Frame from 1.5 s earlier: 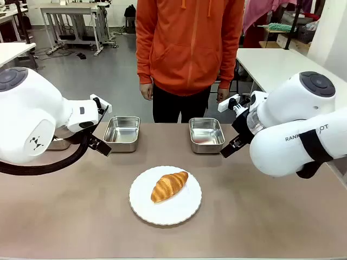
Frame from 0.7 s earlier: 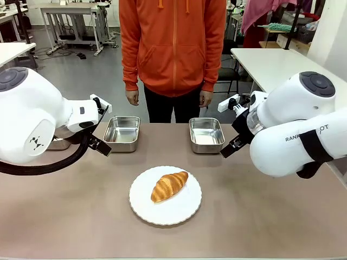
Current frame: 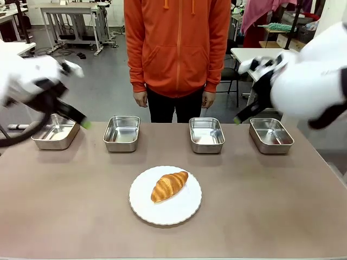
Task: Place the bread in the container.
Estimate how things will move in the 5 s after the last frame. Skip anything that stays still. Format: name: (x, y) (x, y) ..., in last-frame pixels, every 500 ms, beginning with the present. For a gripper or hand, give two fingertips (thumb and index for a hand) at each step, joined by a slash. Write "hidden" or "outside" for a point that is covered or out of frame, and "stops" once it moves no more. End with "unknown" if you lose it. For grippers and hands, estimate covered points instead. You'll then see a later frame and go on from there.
robot's left gripper: (91, 129)/(73, 119) (16, 112)/(13, 103) (13, 114)/(10, 104) outside outside outside outside stops
robot's right gripper: (252, 113)/(235, 123) (290, 98)/(280, 104) (289, 98)/(278, 104) (301, 88)/(291, 92) (317, 83)/(308, 84) (322, 79)/(313, 80) stops

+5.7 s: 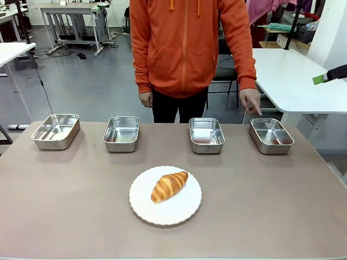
hand on the left: (151, 105)/(149, 107) (158, 105)/(156, 107) (163, 106)/(162, 108) (160, 105)/(159, 107) (153, 104)/(151, 106) (146, 103)/(144, 105) stops
robot's right gripper: (321, 82)/(313, 82) (321, 82)/(313, 82) (321, 82)/(313, 82) (320, 81)/(311, 81) (281, 82)/(267, 80) (241, 121)/(216, 117) (232, 132)/(205, 127) (219, 141)/(191, 133) (187, 175)/(161, 160) (177, 193)/(155, 175) (178, 193)/(156, 175)

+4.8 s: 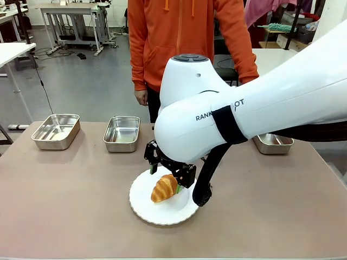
golden croissant: (169, 186) (169, 186) (169, 186) (169, 186) (169, 186) (168, 186) (170, 176) (198, 145) (242, 126) (241, 127) (272, 103)
robot's right gripper: (177, 192)/(154, 174) (181, 193)/(160, 176) (180, 194)/(160, 177) (178, 197)/(158, 182) (173, 198)/(160, 187) (170, 195)/(161, 188) (170, 189)/(162, 182) (205, 144)/(194, 139) (245, 130)/(233, 130) (243, 131)/(231, 131) (274, 107)/(263, 106)

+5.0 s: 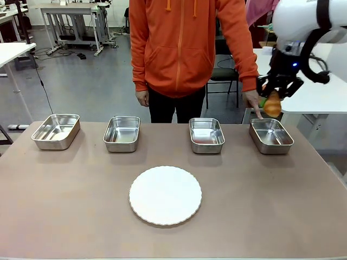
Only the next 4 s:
golden croissant: (272, 103) (277, 113) (277, 126) (273, 130) (271, 128) (269, 131) stops
hand on the right: (249, 108)/(262, 119) (249, 108)/(262, 119) (249, 108)/(262, 119) (249, 108)/(261, 119) (249, 108)/(261, 119) (249, 108)/(260, 118) (249, 108)/(260, 118) (222, 110)/(229, 115) (210, 108)/(213, 111)
robot's right gripper: (274, 107)/(263, 106) (278, 118)/(269, 118) (278, 128)/(270, 128) (274, 134)/(265, 134) (277, 129)/(261, 130) (281, 126)/(262, 127) (282, 127)/(263, 127) (282, 127)/(263, 127) (290, 117)/(267, 115)

